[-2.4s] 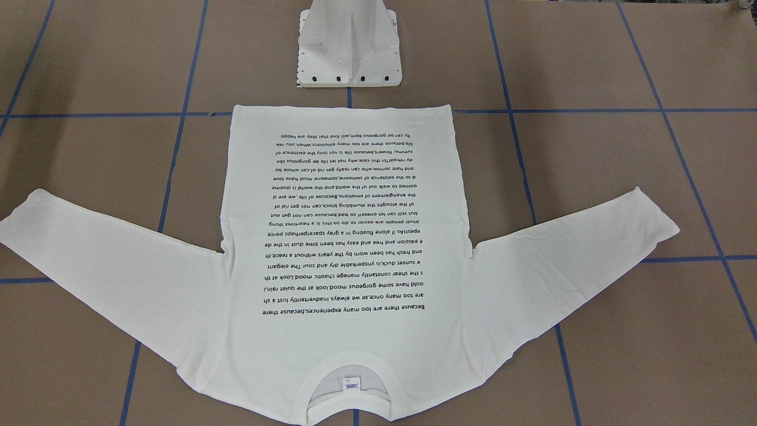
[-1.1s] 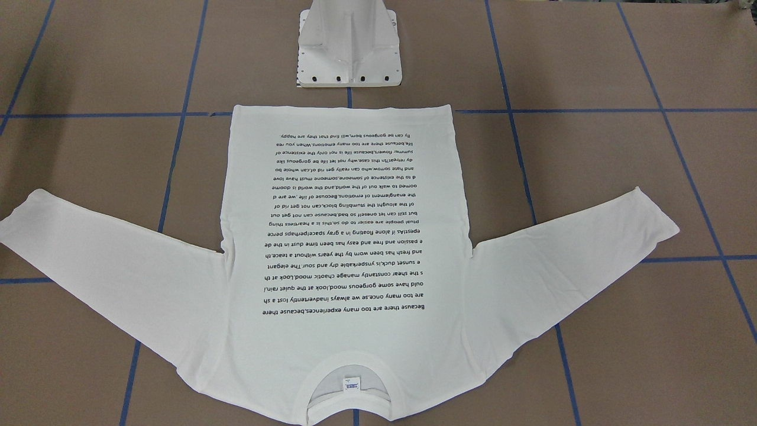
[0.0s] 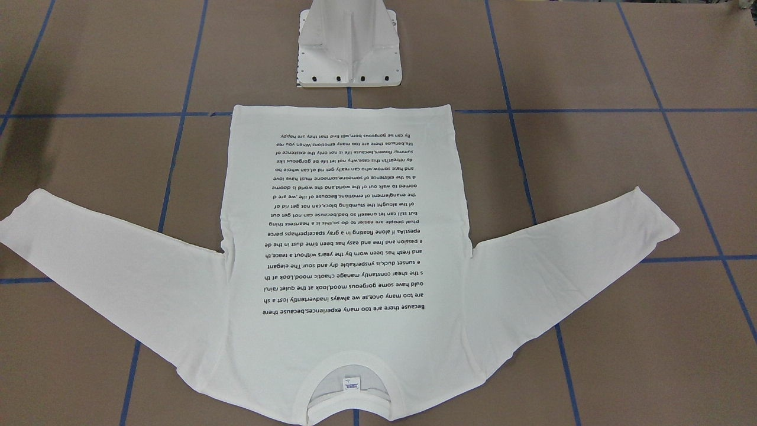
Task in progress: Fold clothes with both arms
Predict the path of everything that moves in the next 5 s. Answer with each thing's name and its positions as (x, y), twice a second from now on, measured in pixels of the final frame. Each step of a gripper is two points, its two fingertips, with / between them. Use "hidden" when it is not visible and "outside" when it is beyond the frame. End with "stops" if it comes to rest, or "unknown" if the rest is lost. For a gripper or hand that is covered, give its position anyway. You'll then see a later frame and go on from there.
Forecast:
white long-sleeve shirt with black text: (341, 264) (341, 264) (341, 264) (341, 264) (341, 264) (340, 264) (340, 264) (339, 264) (349, 265) (374, 265) (379, 265)
robot's right gripper: outside outside (10, 225)/outside (15, 229)/outside (14, 230)/outside (4, 232)/(3, 232) outside outside (99, 220)/(98, 220) (291, 242)/(290, 242) (420, 243)/(419, 243)

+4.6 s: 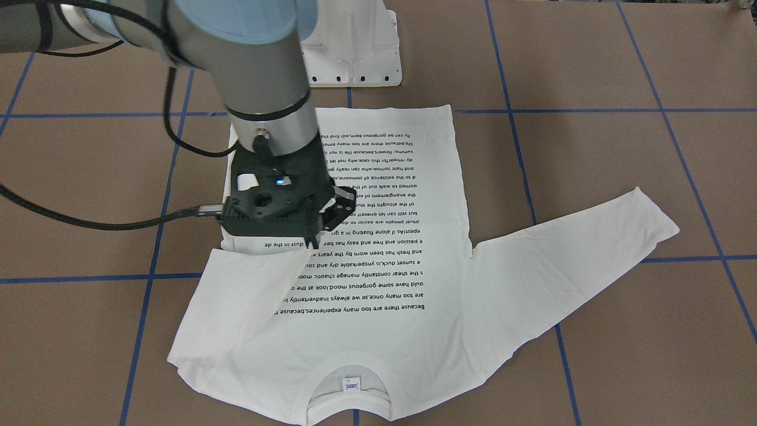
robot's left gripper: outside outside outside outside outside outside/(754, 137) (755, 174)/(706, 155) (688, 193)/(648, 174) (659, 196)/(623, 177) (650, 201)/(623, 187) (645, 201)/(626, 192)
robot's right gripper: (314, 243)/(313, 243) (427, 243)/(426, 243) (468, 253)/(452, 252) (485, 262)/(428, 259) (380, 296)/(320, 296) (188, 299)/(123, 311) (22, 243)/outside outside outside stops

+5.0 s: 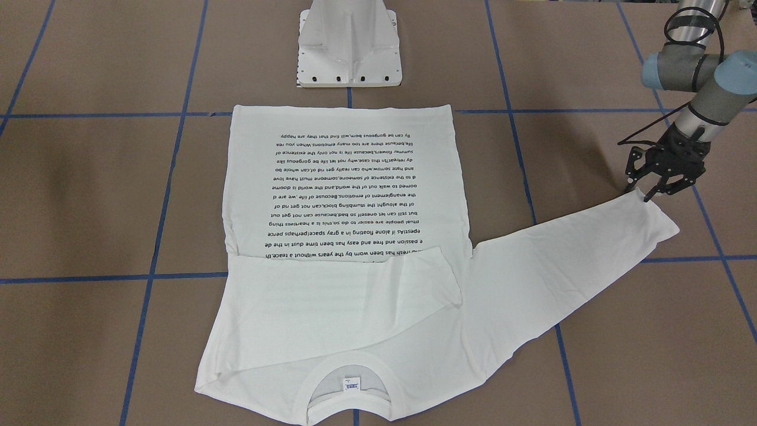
white long-sleeve shirt with black text: (382, 265) (379, 266) (377, 266) (369, 266) (359, 266) (349, 265) stops
robot's left gripper: (645, 201)/(626, 191) (633, 197)/(632, 196) (622, 205)/(621, 205) (603, 250)/(603, 249) (481, 268)/(480, 268) (318, 262)/(317, 261) (269, 232)/(267, 230) (296, 233)/(266, 214) (367, 254)/(322, 225) (485, 264)/(436, 227) (515, 246)/(467, 207)
robot's right gripper: outside outside outside outside outside outside outside outside (22, 205)/outside (154, 245)/(98, 257) (267, 272)/(218, 277)

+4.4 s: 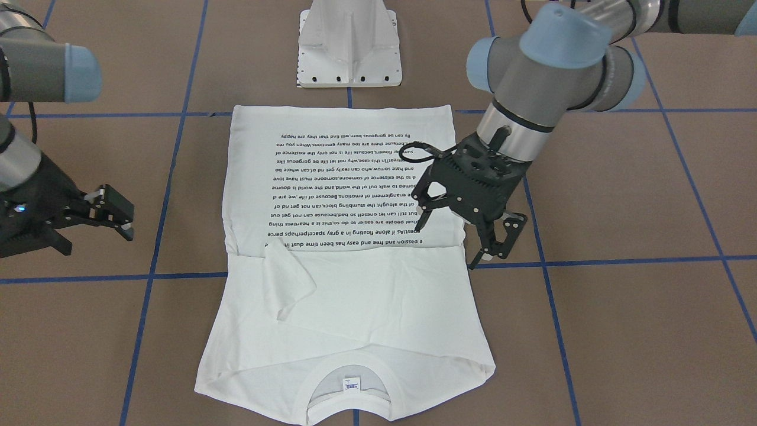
robot's left gripper: (470, 265)/(422, 230) (515, 249)/(466, 210) (517, 229)/(468, 190) (517, 226)/(468, 187) (518, 226)/(468, 186) (518, 225)/(468, 186) (521, 227)/(471, 188) (524, 228)/(475, 190) (523, 230)/(475, 192) (522, 228)/(474, 192) (521, 201)/(474, 173)
robot's right gripper: (132, 238)/(75, 251) (253, 269)/(202, 275) (314, 287)/(275, 289) (321, 291)/(298, 292) (320, 286)/(298, 287) (310, 287)/(306, 287) (297, 292)/(296, 292) (249, 294)/(248, 294) (232, 299)/(226, 299) (239, 300)/(200, 303) (235, 228)/(187, 231)

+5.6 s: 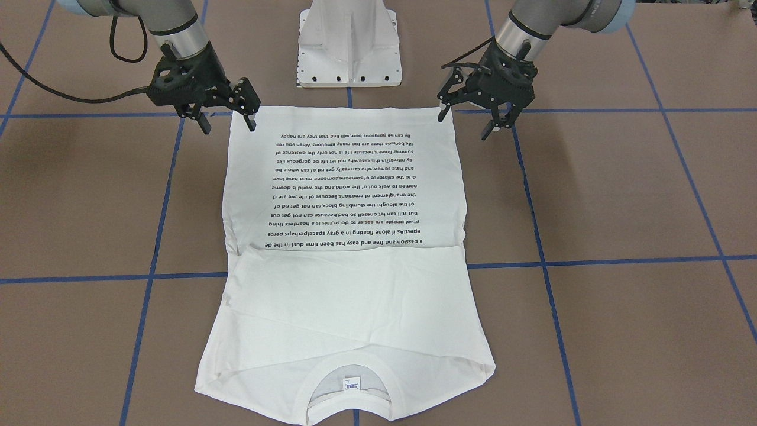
robot's left gripper: (481, 139)/(442, 122) (470, 105)/(437, 95) (455, 93)/(428, 86) (449, 96)/(429, 91) (455, 106)/(434, 101) (449, 115)/(429, 111) (446, 117)/(427, 114) (443, 112)/(442, 112) (440, 108)/(439, 108) (433, 98)/(432, 98) (431, 96)/(430, 95)
robot's right gripper: (252, 131)/(210, 134) (257, 102)/(218, 105) (259, 100)/(220, 103) (258, 101)/(219, 103) (258, 102)/(219, 104) (258, 102)/(219, 104) (258, 102)/(219, 104) (258, 102)/(219, 104) (253, 102)/(215, 105) (241, 113)/(207, 116) (245, 117)/(227, 119)

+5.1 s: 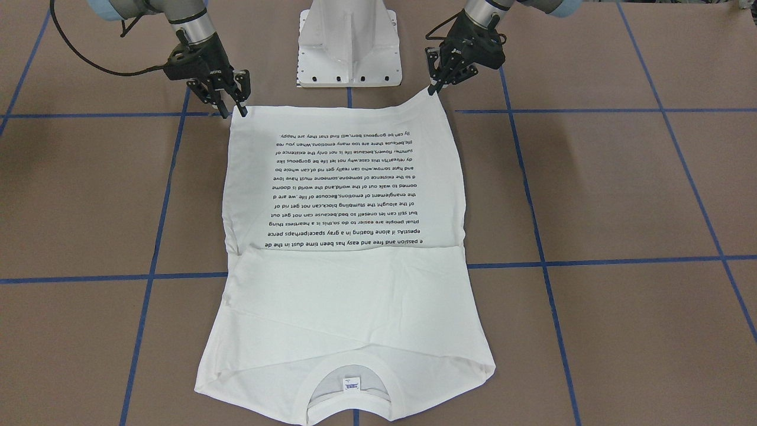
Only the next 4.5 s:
white long-sleeve shirt with black text: (347, 263) (347, 263) (347, 263) (345, 244) (343, 217) (342, 196) (343, 201) (343, 209) (343, 221) (343, 232)
robot's left gripper: (431, 95)/(430, 95) (431, 95)/(430, 95) (433, 97)/(432, 96) (433, 96)/(432, 96) (433, 78)/(432, 77) (443, 26)/(442, 25) (445, 47)/(444, 47) (453, 80)/(452, 79) (452, 94)/(451, 93) (430, 122)/(429, 122)
robot's right gripper: (245, 117)/(228, 119) (246, 114)/(229, 116) (248, 111)/(232, 113) (239, 112)/(237, 112) (234, 79)/(233, 79) (209, 25)/(208, 25) (206, 45)/(205, 45) (206, 93)/(205, 93) (203, 103)/(202, 103) (203, 102)/(202, 102)

